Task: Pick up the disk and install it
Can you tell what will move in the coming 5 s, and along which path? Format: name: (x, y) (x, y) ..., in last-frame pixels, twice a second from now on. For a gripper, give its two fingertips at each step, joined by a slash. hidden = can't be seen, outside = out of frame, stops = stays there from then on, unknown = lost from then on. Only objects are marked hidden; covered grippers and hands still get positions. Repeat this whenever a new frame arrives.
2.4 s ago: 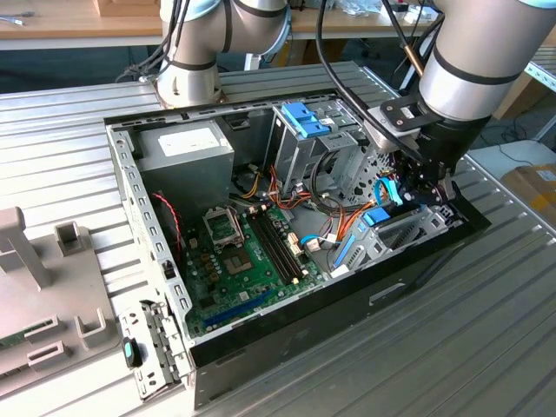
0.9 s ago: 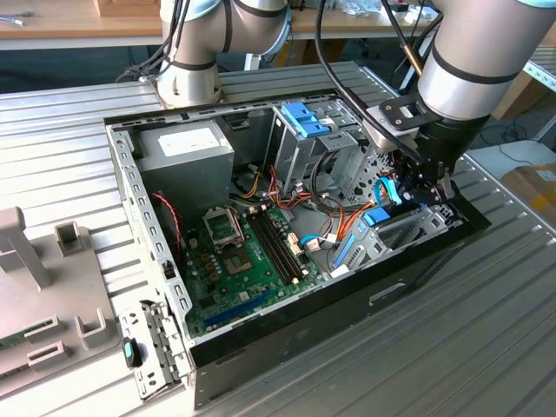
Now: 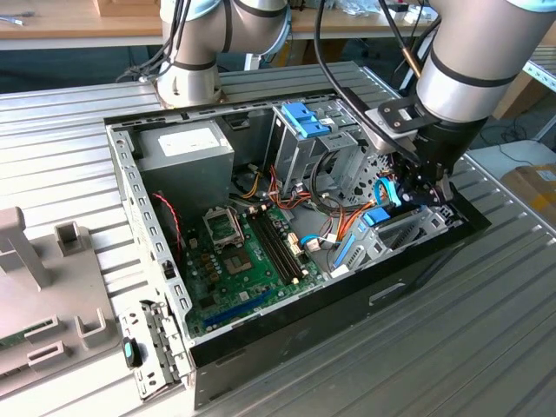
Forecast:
gripper: (400, 197)/(402, 201) (399, 198)/(402, 202) (399, 199)/(401, 202) (399, 199)/(401, 203) (398, 200)/(400, 204) (398, 201)/(400, 204) (398, 201)/(400, 204) (396, 197)/(403, 208) (400, 191)/(407, 202) (409, 177)/(417, 189) (409, 177)/(417, 188)

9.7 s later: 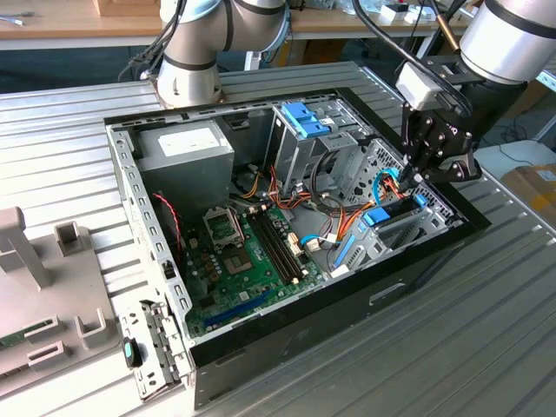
gripper: (408, 183)/(409, 184) (404, 177)/(413, 190) (402, 179)/(412, 194) (402, 179)/(412, 194) (404, 184)/(409, 190) (405, 185)/(407, 189) (404, 185)/(406, 189) (406, 188)/(409, 192) stops

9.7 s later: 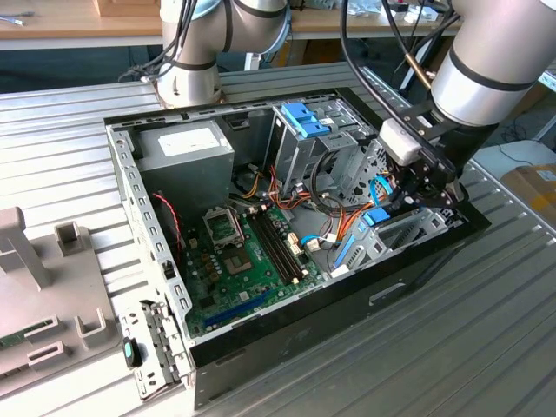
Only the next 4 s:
gripper: (399, 200)/(402, 203) (398, 201)/(401, 204) (398, 201)/(401, 205) (397, 199)/(403, 206) (402, 191)/(408, 198) (407, 183)/(414, 191) (408, 183)/(414, 190) (407, 184)/(413, 191) (403, 186)/(410, 193)

